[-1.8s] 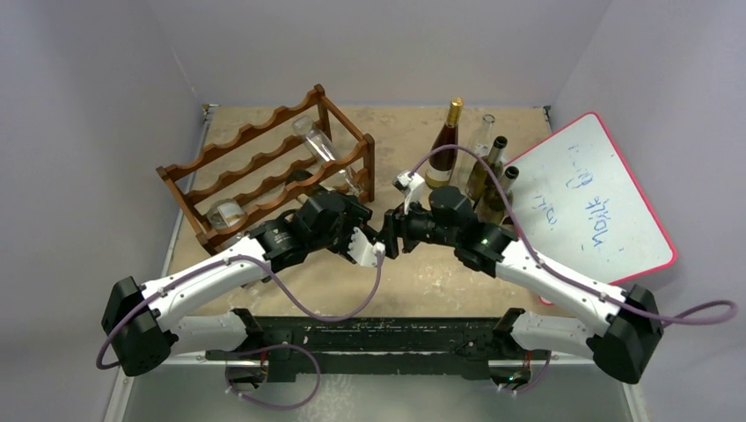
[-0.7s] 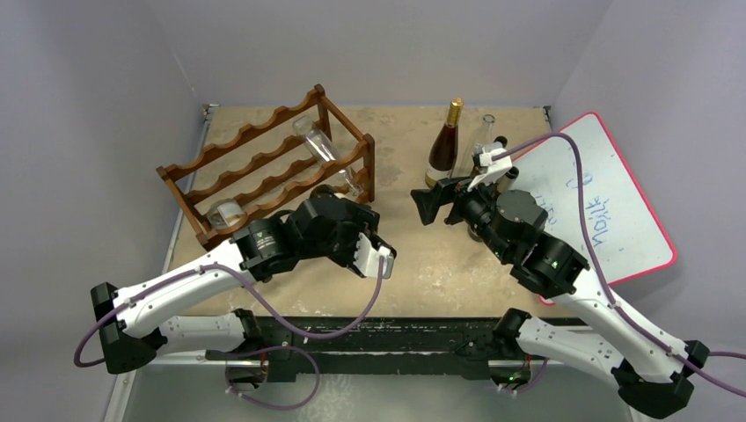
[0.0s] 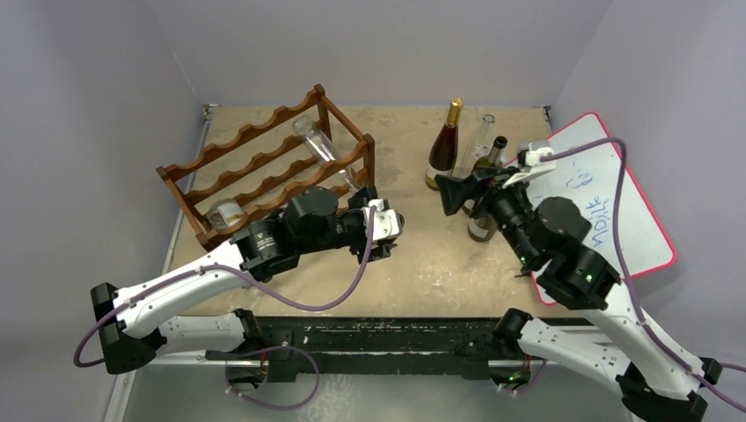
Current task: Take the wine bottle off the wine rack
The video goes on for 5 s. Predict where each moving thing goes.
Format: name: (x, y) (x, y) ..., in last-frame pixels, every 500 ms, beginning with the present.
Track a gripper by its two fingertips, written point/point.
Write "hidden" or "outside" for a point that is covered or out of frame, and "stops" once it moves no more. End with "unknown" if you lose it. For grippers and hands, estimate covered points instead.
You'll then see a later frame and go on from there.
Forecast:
dark green wine bottle: (366, 217) (391, 204) (417, 192) (440, 181) stops
robot's left gripper: (389, 208)/(397, 242) (411, 198)/(429, 222) (432, 176)/(455, 193) (436, 156)/(461, 169) (439, 159)/(463, 171) (436, 157)/(466, 171) (437, 150)/(468, 167) (375, 156)/(409, 180) (270, 176)/(313, 192) (256, 188)/(298, 205) (258, 191)/(299, 206)
robot's right gripper: (438, 173)/(476, 165) (476, 168)/(516, 162) (506, 174)/(546, 167) (516, 186)/(556, 178) (515, 188)/(555, 180) (514, 189)/(554, 180) (508, 187)/(547, 179) (462, 169)/(503, 161) (390, 157)/(430, 148) (353, 185)/(385, 175) (347, 193)/(372, 184)

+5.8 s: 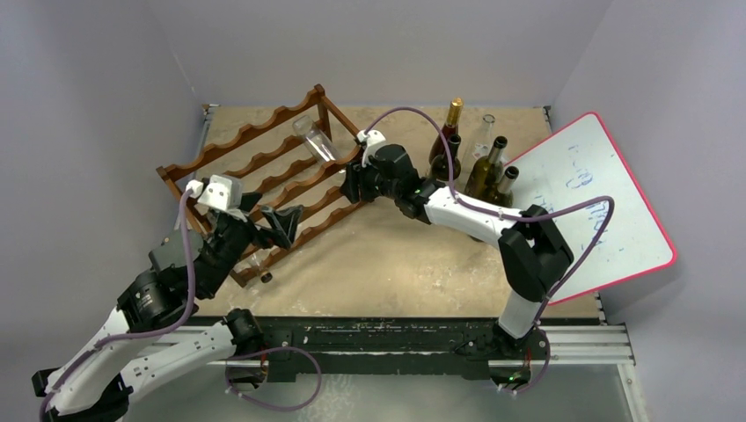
clear glass bottle: (324, 150) (324, 150) (324, 150) (324, 150) (324, 150) (326, 153) (331, 159) (335, 164) (342, 172) stops
robot's left gripper: (263, 191)/(303, 204) (271, 192)/(310, 203) (272, 192)/(312, 200) (276, 190)/(316, 198) (276, 190)/(315, 198) (282, 195)/(321, 203) (295, 206)/(333, 212) (294, 206)/(333, 208) (315, 205)/(346, 229) (351, 199)/(359, 234) (355, 180)/(363, 211)
robot's right gripper: (341, 189)/(356, 182) (344, 187)/(353, 183) (340, 190)/(356, 183) (343, 191)/(356, 185) (347, 188)/(355, 184) (349, 186)/(356, 183) (355, 188)/(363, 184) (361, 195)/(369, 190) (369, 203)/(377, 199) (374, 206)/(382, 202) (375, 207)/(383, 202)

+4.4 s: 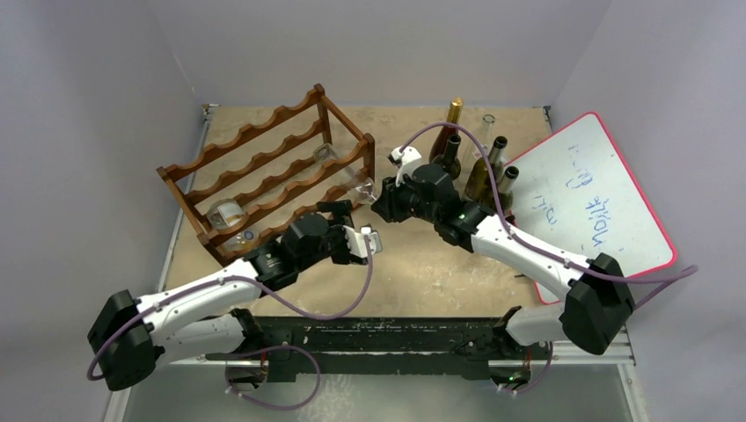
clear glass bottle: (345, 174) (345, 174) (347, 173) (350, 174) (354, 179) (358, 188) (361, 192) (362, 189) (366, 184) (373, 179) (380, 178)
robot's left gripper: (347, 202)/(357, 237) (355, 183)/(363, 214) (361, 172)/(367, 199) (365, 177)/(369, 196) (366, 183)/(369, 203) (364, 188)/(367, 208) (363, 188)/(369, 210) (360, 183)/(370, 205) (361, 173)/(373, 195) (364, 165)/(381, 183) (369, 166)/(388, 180)
robot's right gripper: (374, 206)/(382, 202) (375, 206)/(383, 202) (377, 207)/(385, 202) (380, 205)/(388, 200) (377, 209)/(397, 197) (411, 180)/(446, 172) (408, 180)/(445, 171) (398, 198)/(432, 185) (369, 209)/(393, 184) (366, 209)/(388, 180) (391, 203)/(420, 177)

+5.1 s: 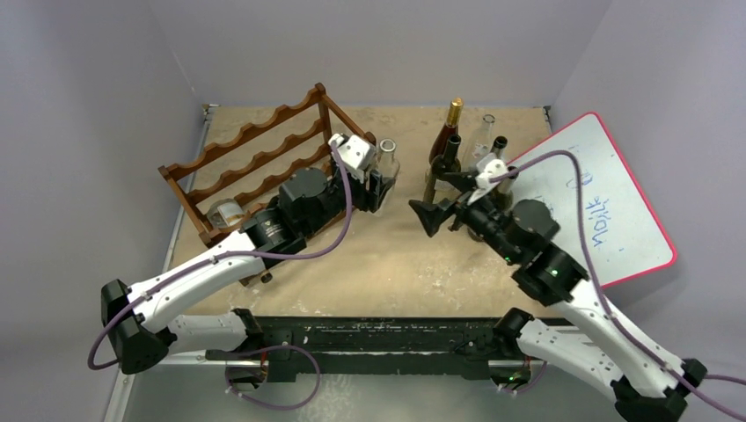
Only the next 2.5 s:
clear glass bottle: (382, 178) (417, 197) (432, 208) (442, 215) stops
robot's left gripper: (374, 164)/(393, 177) (413, 185)/(429, 198) (439, 205)/(454, 218) (438, 199)/(457, 216) (422, 185)/(450, 210) (276, 103)/(318, 107)
robot's right gripper: (411, 199)/(443, 174) (468, 175)/(511, 157) (474, 183)/(517, 164) (479, 187)/(522, 167) (471, 178)/(513, 160) (480, 155)/(525, 144)

